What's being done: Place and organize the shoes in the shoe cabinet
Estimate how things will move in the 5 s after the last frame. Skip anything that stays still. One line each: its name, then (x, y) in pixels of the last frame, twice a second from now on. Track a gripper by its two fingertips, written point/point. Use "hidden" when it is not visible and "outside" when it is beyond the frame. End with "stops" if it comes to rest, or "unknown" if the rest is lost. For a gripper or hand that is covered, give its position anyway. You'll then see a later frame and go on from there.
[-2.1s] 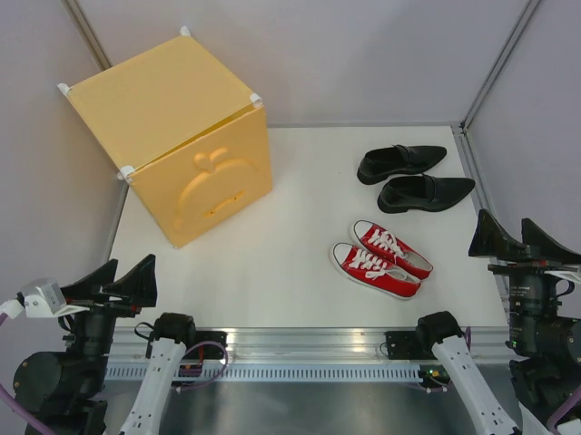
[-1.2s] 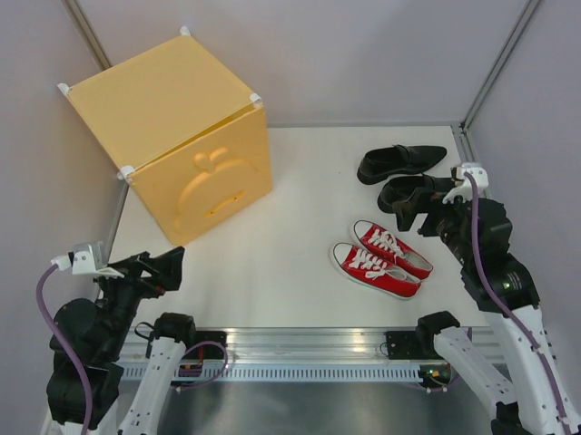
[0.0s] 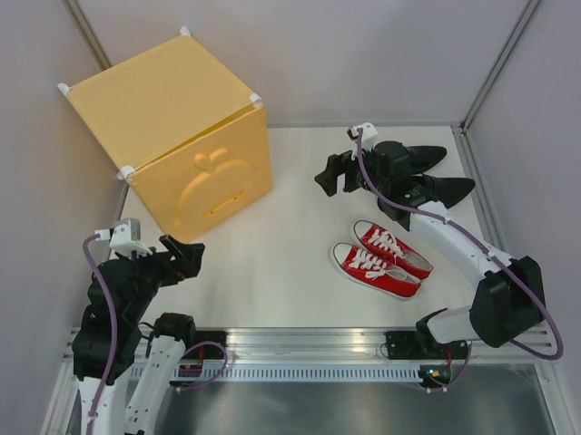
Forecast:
yellow cabinet door: (209, 179) (209, 179) (209, 179) (209, 179) (213, 184) (220, 199) (222, 220) (221, 233) (218, 241) stops
robot's left gripper: (172, 252)/(202, 244) (175, 248)/(204, 240) (175, 248)/(204, 240) (176, 247)/(205, 239) (176, 247)/(205, 239) (167, 240)/(197, 232) (156, 237)/(187, 230) (151, 241)/(181, 233) (142, 241)/(173, 232) stops
robot's right gripper: (317, 178)/(342, 166) (292, 160)/(312, 143) (263, 146)/(278, 126) (256, 151)/(267, 129) (261, 168)/(269, 146) (278, 192)/(282, 164) (291, 246)/(290, 213) (287, 298)/(281, 262) (278, 316)/(275, 277) (282, 289)/(291, 251) (263, 290)/(268, 251)

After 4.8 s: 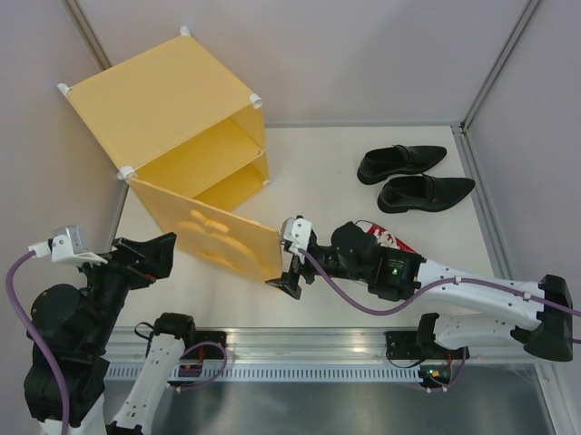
yellow cabinet door: (221, 237) (212, 250) (201, 264) (196, 268) (193, 270) (190, 272) stops
robot's left gripper: (142, 242)/(172, 233) (141, 238)/(172, 229) (158, 212)/(188, 204) (176, 203)/(204, 195) (182, 202)/(211, 194) (185, 203)/(214, 198) (190, 204)/(219, 202) (190, 214)/(218, 209) stops
robot's right gripper: (266, 280)/(276, 243) (266, 317)/(261, 277) (261, 350)/(251, 311) (250, 362)/(239, 323) (243, 364)/(233, 326) (238, 368)/(226, 329) (234, 374)/(219, 335) (238, 337)/(235, 296) (299, 214)/(328, 198) (351, 158)/(378, 159) (357, 148)/(377, 150)

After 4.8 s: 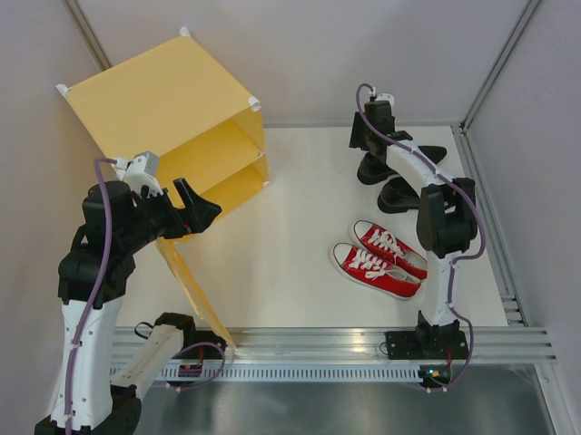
black leather loafer: (400, 162) (400, 162) (387, 164) (339, 189) (280, 232) (264, 247) (263, 248) (263, 248) (258, 256) (247, 254) (227, 233)
robot's right gripper: (356, 141)/(377, 143) (358, 156)/(371, 157) (360, 160)/(360, 160) (315, 211)/(315, 211) (280, 266)/(280, 266) (275, 282)/(274, 273) (268, 257)/(277, 241) (277, 262)/(288, 254) (286, 265)/(290, 263) (279, 255)/(279, 255) (261, 230)/(261, 230)

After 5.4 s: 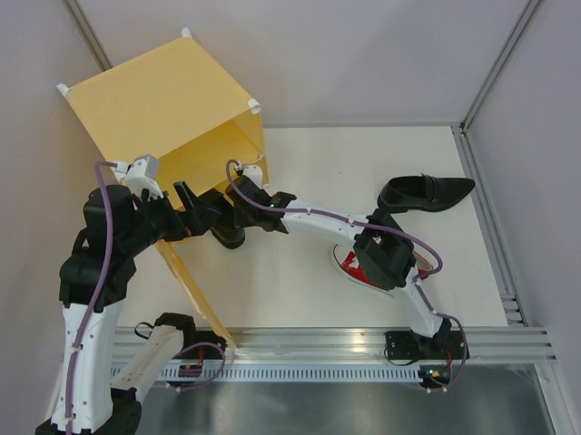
black leather loafer: (211, 213) (206, 210) (203, 210) (203, 210) (201, 209) (199, 207) (197, 206) (197, 206) (193, 205) (188, 205) (185, 204)
robot's right gripper: (240, 216)/(240, 216) (218, 204)/(226, 204) (224, 225)/(244, 215) (228, 243)/(244, 228) (220, 242)/(235, 227) (217, 240)/(232, 226) (217, 239)/(232, 225) (218, 241)/(232, 226) (211, 229)/(218, 221) (204, 210)/(208, 206) (195, 237)/(215, 219)

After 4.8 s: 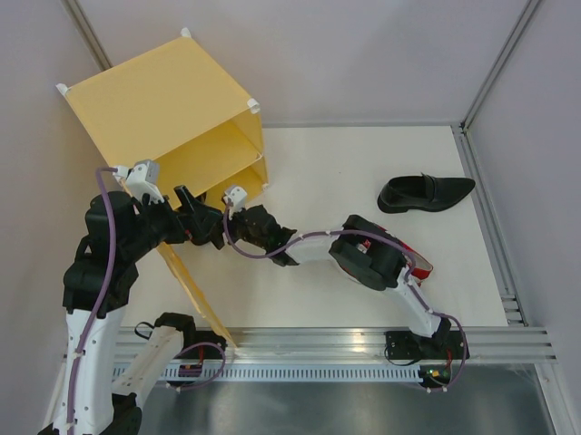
black leather loafer: (186, 205) (183, 202) (181, 196) (180, 193) stops
robot's right gripper: (204, 232)/(221, 217) (194, 238)/(215, 221) (202, 234)/(212, 227) (220, 213)/(227, 210) (215, 225)/(235, 214) (199, 221)/(222, 208) (199, 223)/(223, 211) (201, 221)/(225, 211) (205, 217)/(226, 208) (209, 204)/(229, 196) (208, 205)/(227, 198)

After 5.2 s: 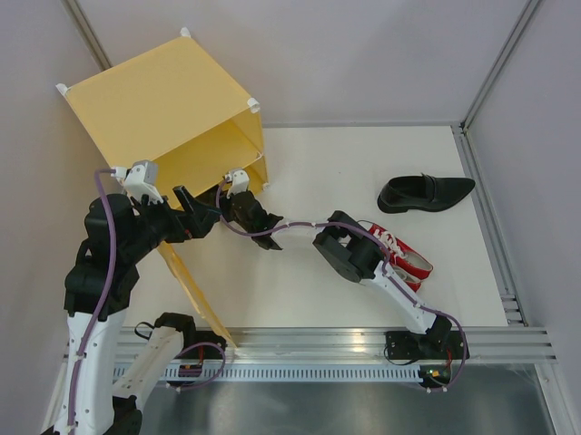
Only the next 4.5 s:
robot's right gripper: (208, 205)/(227, 198) (207, 206)/(226, 199) (203, 210)/(221, 203) (200, 213)/(221, 207) (189, 230)/(212, 221) (209, 223)/(234, 215) (272, 202)/(301, 201) (369, 164)/(398, 174) (388, 173)/(405, 180) (386, 185)/(387, 186)

